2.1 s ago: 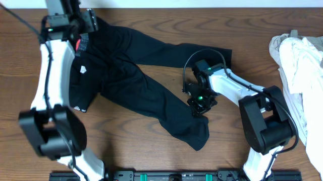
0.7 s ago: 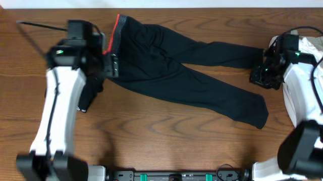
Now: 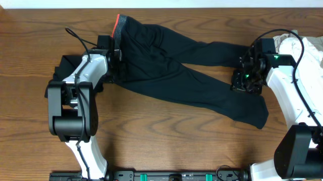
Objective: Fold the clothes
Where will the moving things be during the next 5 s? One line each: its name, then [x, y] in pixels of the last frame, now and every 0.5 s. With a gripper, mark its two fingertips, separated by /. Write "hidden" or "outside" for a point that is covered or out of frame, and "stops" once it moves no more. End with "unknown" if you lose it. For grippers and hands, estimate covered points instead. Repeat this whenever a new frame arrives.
black leggings with red-trimmed waistband: [174, 70] [174, 70] [174, 70] [174, 70] [173, 71] [171, 77] [170, 78] stops
robot's left gripper: [118, 79]/[120, 79] [115, 106]/[116, 106] [108, 82]/[121, 80] [110, 84]/[123, 82] [116, 92]/[116, 92] [112, 104]/[113, 104] [111, 103]/[111, 103] [109, 103]/[110, 103] [107, 99]/[107, 99] stops
robot's right gripper: [231, 88]/[234, 89] [235, 101]/[238, 102] [232, 100]/[245, 107] [232, 101]/[245, 107] [233, 106]/[246, 112] [248, 113]/[262, 123] [262, 117]/[264, 119] [278, 105]/[278, 105] [266, 110]/[275, 119] [265, 114]/[270, 120] [269, 117]/[271, 120]

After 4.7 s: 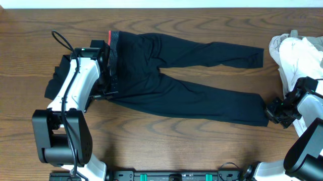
black leggings with red-trimmed waistband: [169, 80] [169, 80] [169, 81] [170, 82] [172, 87] [177, 96] [181, 104] stops
robot's left gripper: [107, 99]/[107, 99] [107, 99]/[107, 99] [107, 99]/[107, 99] [105, 108]/[106, 108] [98, 115]/[99, 115] [94, 101]/[98, 101] [114, 115]/[116, 114] [133, 143]/[142, 143] [135, 154]/[151, 156] [138, 163]/[139, 163] [131, 135]/[132, 135]
robot's right gripper: [267, 117]/[267, 117] [266, 111]/[274, 120] [263, 116]/[263, 116] [291, 104]/[291, 104] [299, 109]/[299, 109] [310, 89]/[310, 89] [291, 83]/[291, 83] [290, 83]/[290, 83] [290, 84]/[290, 84] [289, 84]/[289, 84] [288, 73]/[288, 73]

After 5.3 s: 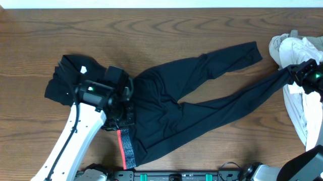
black leggings with red-trimmed waistband: [180, 105] [180, 105] [180, 105] [180, 104] [179, 103] [178, 102] [175, 98] [172, 88] [174, 85] stops
robot's left gripper: [127, 125]/[128, 125] [141, 150]/[156, 155] [149, 162]/[151, 163] [143, 151]/[143, 151] [134, 141]/[135, 141] [127, 137]/[128, 137] [123, 123]/[124, 123] [111, 93]/[111, 93] [115, 73]/[116, 73] [91, 78]/[117, 79] [87, 76]/[115, 74]
robot's right gripper: [290, 67]/[290, 67] [285, 66]/[287, 70] [283, 69]/[285, 74] [284, 92]/[288, 97] [273, 92]/[278, 99] [275, 93]/[275, 93] [278, 85]/[278, 85] [276, 52]/[276, 52] [266, 42]/[266, 42] [258, 46]/[266, 57] [261, 51]/[274, 61]

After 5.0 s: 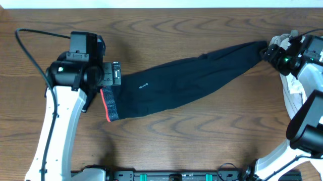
black leggings with red-trimmed waistband: [176, 84] [176, 84] [182, 84] [204, 81] [197, 83] [187, 87] [185, 87] [185, 87] [185, 87] [181, 88] [172, 90]
robot's left gripper: [87, 76]/[115, 74] [91, 81]/[119, 79] [91, 81]/[119, 79] [91, 80]/[119, 78] [88, 75]/[117, 73] [85, 75]/[115, 72] [85, 75]/[115, 73] [103, 88]/[129, 82] [132, 102]/[152, 93] [149, 100]/[166, 91] [155, 103]/[155, 103]
robot's right gripper: [261, 51]/[274, 61] [252, 47]/[266, 55] [252, 58]/[252, 58] [286, 39]/[286, 39] [218, 52]/[218, 52] [182, 76]/[182, 76] [164, 81]/[168, 79] [196, 61]/[204, 60] [235, 59]/[243, 62] stops

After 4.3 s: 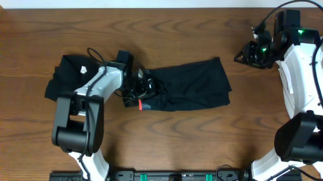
black leggings with red-trimmed waistband: [185, 87] [175, 89] [166, 92] [160, 95] [163, 95] [163, 95] [164, 95] [164, 95] [165, 95] [166, 96] [160, 93]
robot's left gripper: [140, 103]/[159, 95] [159, 96]/[161, 95] [128, 92]/[129, 92] [144, 83]/[145, 83] [169, 96]/[174, 99] [167, 97]/[177, 101] [124, 72]/[128, 71] [123, 89]/[133, 88] [134, 95]/[153, 91] [145, 97]/[162, 92] [158, 98]/[159, 97]
robot's right gripper: [235, 59]/[242, 62] [235, 60]/[242, 62] [235, 60]/[242, 62] [235, 60]/[242, 63] [235, 61]/[242, 64] [236, 62]/[240, 63] [189, 67]/[191, 67] [176, 105]/[176, 105] [182, 86]/[190, 83] [181, 86]/[192, 83] [184, 93]/[188, 92]

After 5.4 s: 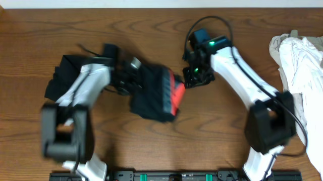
black leggings with red-trimmed waistband: [156, 92] [82, 78] [76, 79] [74, 78] stops
robot's left gripper: [143, 87]/[144, 86] [65, 74]/[66, 74] [41, 97]/[54, 78] [90, 81]/[118, 90] [85, 100]/[118, 114] [84, 99]/[117, 112] [84, 100]/[117, 112] [84, 100]/[117, 112] [84, 100]/[117, 112] [84, 100]/[117, 112] [81, 92]/[116, 103]
robot's right gripper: [186, 86]/[193, 84] [188, 81]/[195, 80] [186, 81]/[195, 80] [196, 59]/[211, 54] [233, 84]/[269, 72] [237, 97]/[273, 85] [249, 97]/[284, 96] [235, 111]/[264, 109] [227, 112]/[253, 109] stops

